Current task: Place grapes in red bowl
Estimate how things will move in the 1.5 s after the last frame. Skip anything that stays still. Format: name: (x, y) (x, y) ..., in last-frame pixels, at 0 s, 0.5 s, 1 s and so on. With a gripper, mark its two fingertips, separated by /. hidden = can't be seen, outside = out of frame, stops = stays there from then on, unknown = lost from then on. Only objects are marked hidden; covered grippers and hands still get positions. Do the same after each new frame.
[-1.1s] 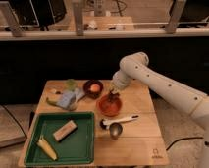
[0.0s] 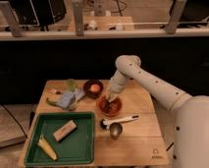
robot's right gripper: (109, 101)/(108, 100) (113, 105)/(107, 99) (118, 108)/(105, 93) (120, 108)/(106, 93)

